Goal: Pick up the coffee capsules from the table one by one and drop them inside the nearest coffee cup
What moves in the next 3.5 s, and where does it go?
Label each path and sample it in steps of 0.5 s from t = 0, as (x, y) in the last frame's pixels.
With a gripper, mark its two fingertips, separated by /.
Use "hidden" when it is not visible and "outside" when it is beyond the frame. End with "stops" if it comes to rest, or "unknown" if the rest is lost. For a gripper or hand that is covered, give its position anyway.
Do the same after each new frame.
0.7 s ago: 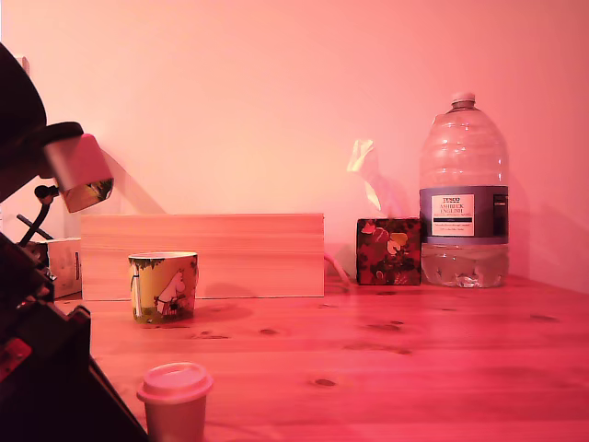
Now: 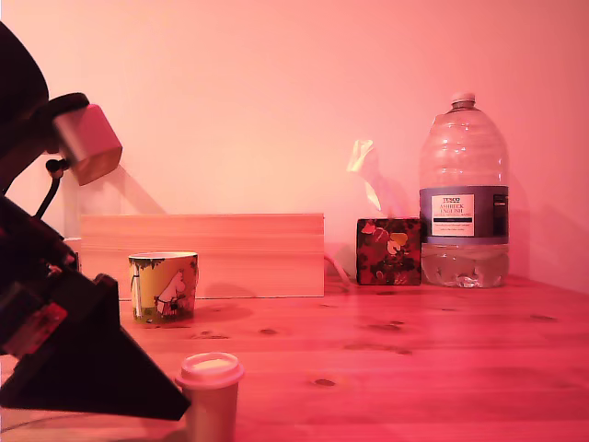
small lidded coffee capsule: (210, 399) (210, 399) (211, 399) (210, 398) (208, 395) (208, 392) (205, 358) (141, 245)
black robot gripper: (185, 411)/(180, 398) (199, 408)/(175, 380) (220, 412)/(178, 371) (254, 439)/(208, 393) (245, 436)/(213, 404) (238, 433)/(218, 411) (236, 395)/(219, 378) (177, 276)/(164, 266)

